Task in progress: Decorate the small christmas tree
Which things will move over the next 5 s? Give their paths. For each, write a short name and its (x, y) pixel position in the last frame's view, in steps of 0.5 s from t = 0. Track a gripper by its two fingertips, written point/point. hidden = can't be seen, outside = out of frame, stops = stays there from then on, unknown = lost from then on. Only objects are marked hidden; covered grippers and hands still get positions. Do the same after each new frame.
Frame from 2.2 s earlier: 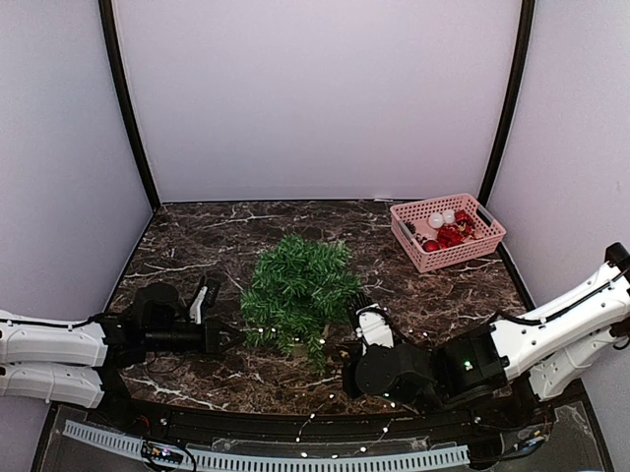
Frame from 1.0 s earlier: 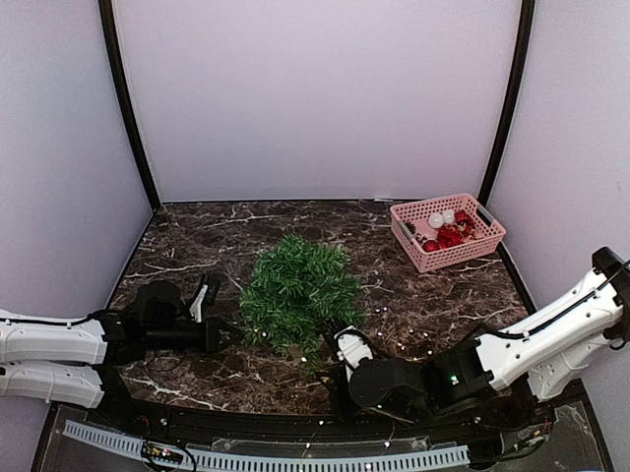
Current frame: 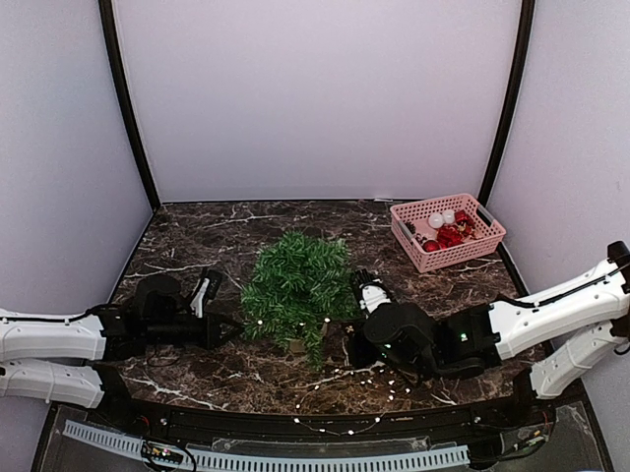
robot's left gripper: (242, 327)/(242, 327) (219, 304)/(239, 309) (244, 332)/(264, 338) (289, 348)/(317, 354) (292, 350)/(295, 350) (272, 346)/(272, 346) (257, 339)/(258, 339) (250, 332)/(251, 332) (220, 316)/(242, 325) (265, 343)/(290, 349) (286, 347)/(316, 347)
robot's right gripper: (344, 323)/(344, 323) (327, 330)/(327, 330) (329, 325)/(329, 325) (333, 324)/(334, 324) (338, 323)/(338, 323) (344, 322)/(344, 322) (340, 327)/(340, 327) (328, 342)/(328, 342) (316, 352)/(316, 352) stops

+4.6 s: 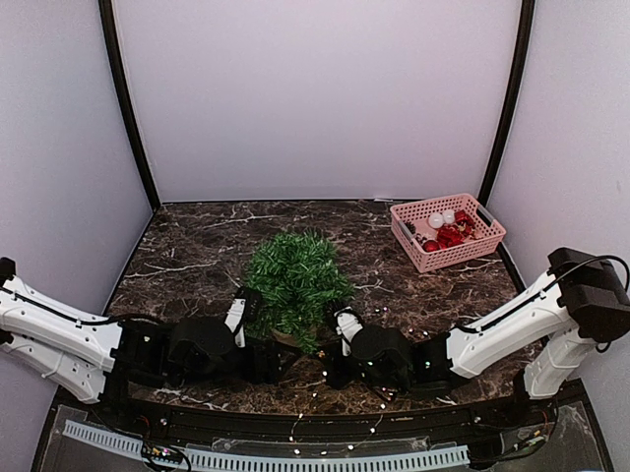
small green Christmas tree: (294, 292) (294, 292) (299, 287) (302, 286) (302, 286) (298, 288) (295, 289) (291, 290) (287, 289) (283, 289) (280, 289)
string of fairy lights: (356, 376) (356, 376) (337, 364) (341, 363) (349, 359) (368, 346) (386, 332) (403, 314) (414, 289) (425, 267) (433, 265)
robot's left gripper: (272, 346)/(299, 351) (289, 348)/(313, 347) (298, 345)/(299, 345) (294, 345)/(295, 345) (293, 347)/(294, 347) (281, 339)/(282, 339) (266, 340)/(267, 340) (261, 339)/(262, 339) (256, 338)/(257, 338) (249, 335)/(250, 335) (244, 334)/(245, 335)
robot's right gripper: (314, 349)/(314, 349) (312, 350)/(312, 350) (316, 358)/(344, 343) (354, 381)/(387, 376) (332, 397)/(362, 393) (360, 375)/(361, 375) (424, 316)/(424, 316) (450, 257)/(450, 257) (450, 204)/(450, 204) (457, 193)/(457, 193) (482, 185)/(482, 185)

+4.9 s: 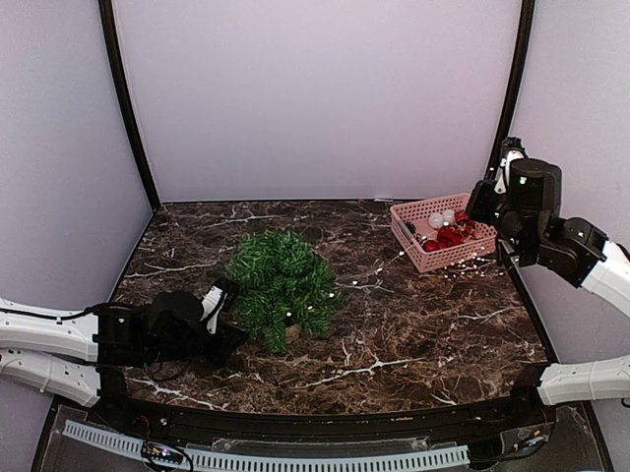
string of fairy lights: (433, 264) (430, 275) (422, 293) (415, 311) (411, 319) (411, 320) (414, 318) (387, 367) (371, 383) (368, 382) (368, 376)
robot's left gripper: (245, 334)/(246, 335) (243, 333)/(243, 334) (240, 331)/(241, 331) (225, 317)/(248, 327) (251, 341)/(271, 342) (251, 334)/(252, 334) (238, 330)/(240, 330) stops
robot's right gripper: (479, 185)/(479, 185) (478, 218)/(478, 218) (457, 265)/(458, 265) (439, 294)/(439, 294) (429, 301)/(429, 301) (429, 298)/(429, 298) (435, 311)/(435, 311) (412, 292)/(436, 298) (383, 331)/(398, 320) (298, 405)/(312, 372) (282, 426)/(287, 405)

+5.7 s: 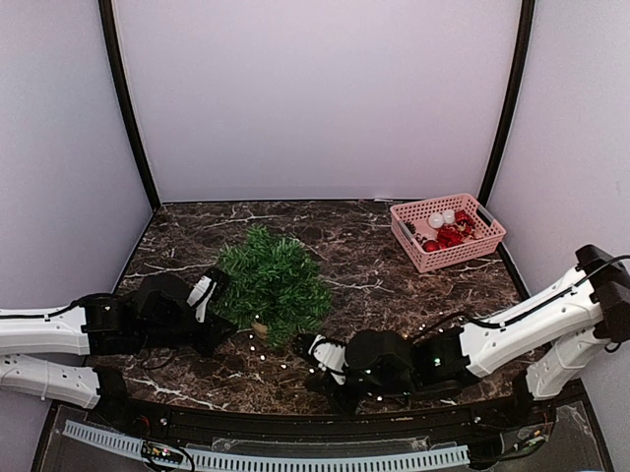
string of fairy lights: (367, 366) (368, 360) (370, 353) (370, 348) stops
robot's left gripper: (234, 326)/(235, 327) (232, 326)/(233, 327) (231, 328)/(232, 328) (220, 322)/(240, 332) (234, 324)/(252, 331) (254, 341)/(278, 343) (263, 344)/(269, 345) (263, 346)/(264, 346) (256, 344)/(257, 344) (248, 343)/(249, 343) (248, 343)/(249, 343)
robot's right gripper: (306, 384)/(306, 383) (320, 343)/(320, 342) (344, 366)/(344, 366) (341, 378)/(341, 378) (337, 371)/(337, 371) (337, 366)/(337, 366) (333, 371)/(333, 371) (324, 398)/(324, 398) (337, 396)/(338, 396) (360, 379)/(361, 379) (341, 391)/(341, 391)

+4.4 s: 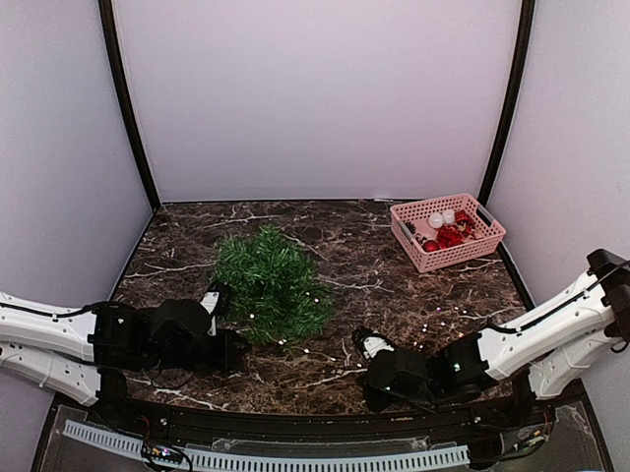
string of fairy lights: (372, 346) (372, 347) (371, 349) (369, 357) (369, 360) (373, 359) (373, 368) (374, 377) (376, 374) (378, 372) (377, 377)
robot's left gripper: (248, 344)/(249, 344) (248, 343)/(249, 343) (247, 343)/(248, 343) (246, 341)/(247, 341) (244, 339)/(245, 339) (239, 339)/(240, 339) stops
robot's right gripper: (359, 379)/(359, 379) (345, 392)/(345, 392) (331, 379)/(331, 379) (329, 429)/(329, 429) (344, 440)/(344, 439) (357, 435)/(357, 435) (349, 432)/(350, 432) (312, 440)/(312, 439) (332, 362)/(332, 362) (370, 352)/(370, 352) (365, 394)/(365, 394)

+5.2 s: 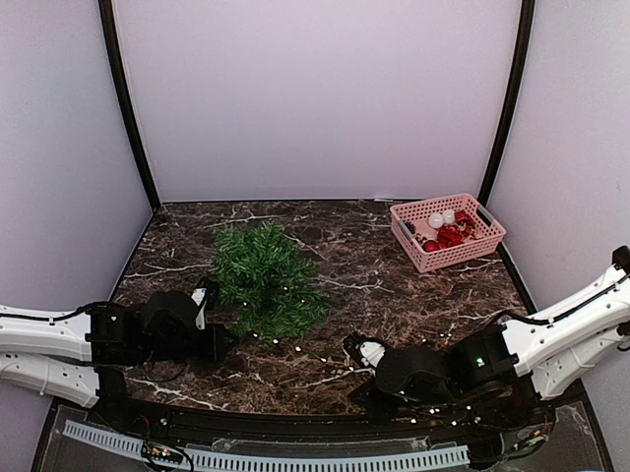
small green Christmas tree: (265, 281) (264, 281) (260, 281) (260, 280) (261, 279) (261, 279) (261, 275) (260, 269) stops
string of fairy lights: (376, 378) (383, 373) (393, 359) (393, 345) (394, 337) (394, 338) (391, 333) stops
robot's left gripper: (236, 338)/(237, 338) (235, 337)/(236, 337) (232, 339)/(233, 339) (232, 339)/(233, 339) (233, 337)/(233, 337) (233, 336)/(234, 336) (231, 332)/(232, 332) (227, 323)/(228, 323) (206, 310)/(226, 316) (230, 334)/(248, 337) (243, 333)/(262, 332)
robot's right gripper: (351, 396)/(351, 396) (362, 377)/(363, 377) (376, 343)/(376, 343) (364, 300)/(364, 300) (348, 281)/(348, 281) (347, 298)/(347, 298) (340, 281)/(340, 280) (327, 279)/(328, 279) (320, 284)/(320, 284) (323, 279)/(323, 279) (324, 277)/(324, 277)

